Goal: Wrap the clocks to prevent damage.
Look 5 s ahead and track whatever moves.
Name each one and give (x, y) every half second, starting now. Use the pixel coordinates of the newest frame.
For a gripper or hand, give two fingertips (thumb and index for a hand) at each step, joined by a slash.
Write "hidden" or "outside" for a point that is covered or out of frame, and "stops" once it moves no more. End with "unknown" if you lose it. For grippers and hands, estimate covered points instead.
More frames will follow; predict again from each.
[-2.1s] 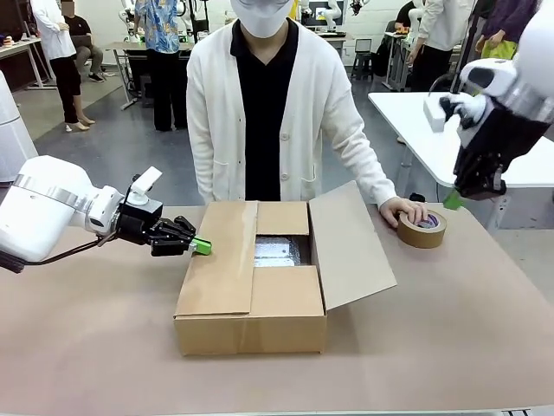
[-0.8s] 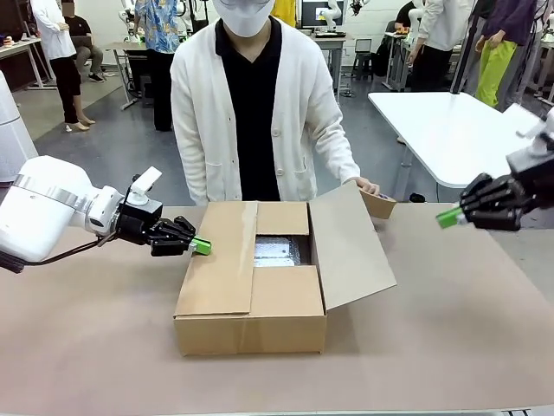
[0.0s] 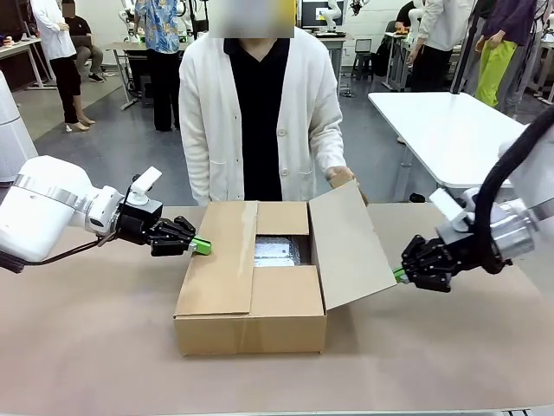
brown packing tape roll: (348, 194) (298, 183) (282, 174) (274, 165) (266, 157) (264, 156) (267, 160) (265, 163) (257, 180) (255, 226) (253, 227)
hand on the left: outside (227, 208)/(221, 218) (238, 192)/(236, 203) (253, 173)/(254, 184) (256, 165)/(267, 177) (261, 159)/(266, 172) (269, 150)/(264, 163) (265, 145)/(264, 156) (254, 166)/(256, 178) (248, 227)/(253, 237) (248, 258)/(251, 270)
hand on the right: (332, 184)/(345, 189) (305, 167)/(303, 180) (289, 152)/(286, 169) (277, 138)/(275, 157) (275, 131)/(270, 151) (277, 130)/(270, 150) (273, 136)/(273, 151) (262, 139)/(269, 150) (250, 152)/(264, 168) (249, 198)/(267, 218) (249, 202)/(265, 220)
robot's right gripper: (386, 279)/(387, 281) (351, 267)/(352, 268) (321, 247)/(321, 249) (300, 258)/(301, 260) stops

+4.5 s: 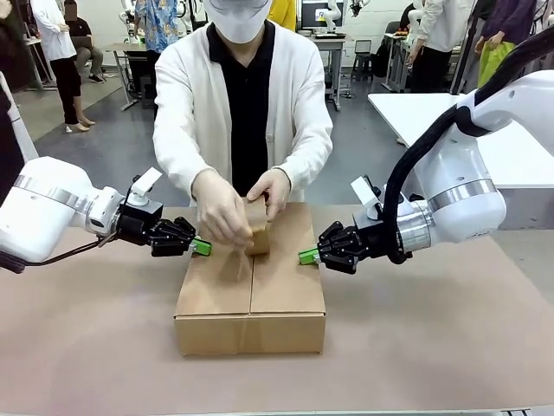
brown packing tape roll: (255, 226) (253, 227) (251, 228) (250, 229) (251, 229) (249, 228) (252, 217) (253, 193) (253, 183) (255, 179) (257, 183)
hand on the left: (248, 227)/(253, 237) (248, 258)/(251, 270) (248, 289)/(249, 303) (248, 313)/(246, 329) (250, 327)/(241, 345) (274, 298)/(264, 328) (275, 289)/(265, 328) stops
hand on the right: (249, 198)/(267, 218) (249, 202)/(265, 220) (249, 206)/(263, 222) (249, 210)/(263, 224) (251, 211)/(264, 226) (248, 204)/(261, 223) (246, 193)/(259, 209) (248, 171)/(261, 185) (251, 160)/(261, 175) (254, 158)/(263, 171) (256, 168)/(264, 177)

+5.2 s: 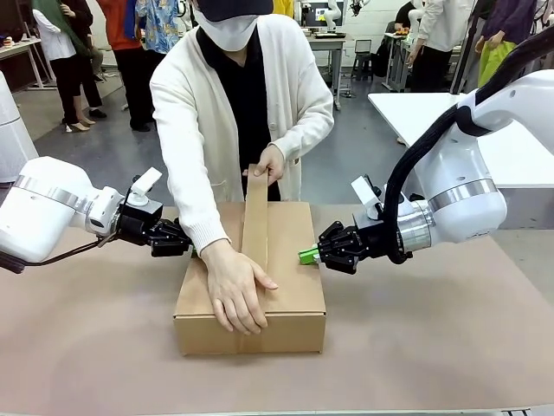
brown packing tape roll: (258, 185) (259, 198) (260, 203) (261, 205) hidden hidden hidden hidden (437, 226) stops
hand on the left: (277, 288)/(267, 326) (278, 291)/(267, 329) (274, 245)/(268, 273) (268, 199)/(268, 216) (263, 204)/(265, 215) (245, 191)/(245, 198) outside outside outside (202, 182)/(190, 198) (202, 200)/(195, 218)
hand on the right: (256, 174)/(264, 182) (258, 189)/(267, 196) (256, 190)/(266, 199) (272, 190)/(284, 200) (366, 200)/(381, 206) (408, 205)/(425, 207) (383, 205)/(397, 210) (337, 207)/(345, 216) (311, 205)/(316, 217) (319, 191)/(326, 206) (316, 201)/(323, 227)
robot's left gripper: (210, 251)/(211, 249) (210, 251)/(211, 249) (210, 251)/(211, 249) (210, 251)/(211, 249) (210, 251)/(211, 249) (210, 251)/(211, 249) (210, 251)/(211, 249) (168, 212)/(169, 211) (105, 189)/(106, 188) stops
robot's right gripper: (300, 257)/(301, 258) (300, 257)/(301, 258) (300, 257)/(301, 258) (300, 257)/(301, 258) (300, 257)/(301, 258) (300, 257)/(301, 258) (300, 257)/(301, 258) (318, 212)/(318, 214) (396, 182)/(396, 183) stops

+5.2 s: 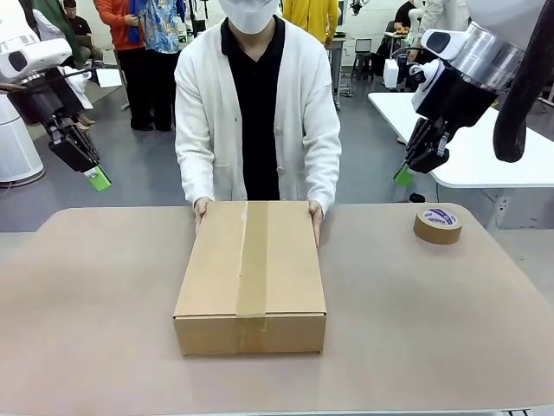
brown cardboard box: (252, 276) (249, 249) (290, 211) (331, 173) (376, 144) (417, 135) (445, 134) (474, 133) (482, 134) stops
hand on the left: (203, 211)/(197, 231) (215, 185)/(201, 209) (249, 162)/(243, 184) (283, 140)/(285, 158) (325, 125)/(337, 141) (371, 124)/(393, 137) (408, 123)/(429, 136) (446, 123)/(466, 135) (453, 126)/(474, 137) stops
hand on the right: (312, 211)/(318, 244) (299, 186)/(312, 223) (319, 158)/(332, 187) (338, 130)/(352, 151) (355, 111)/(370, 125) (374, 106)/(390, 118) (400, 105)/(414, 117) (426, 104)/(437, 115) (430, 108)/(442, 119) stops
robot's left gripper: (104, 189)/(105, 188) (104, 170)/(109, 166) (95, 172)/(105, 165) (89, 172)/(100, 164) (91, 169)/(101, 161) (28, 109)/(52, 100) outside outside stops
robot's right gripper: (400, 179)/(400, 185) (397, 172)/(401, 190) (405, 177)/(412, 206) (404, 176)/(412, 206) (402, 173)/(411, 204) (469, 108)/(482, 130) (510, 105)/(519, 119) (515, 110)/(524, 125) stops

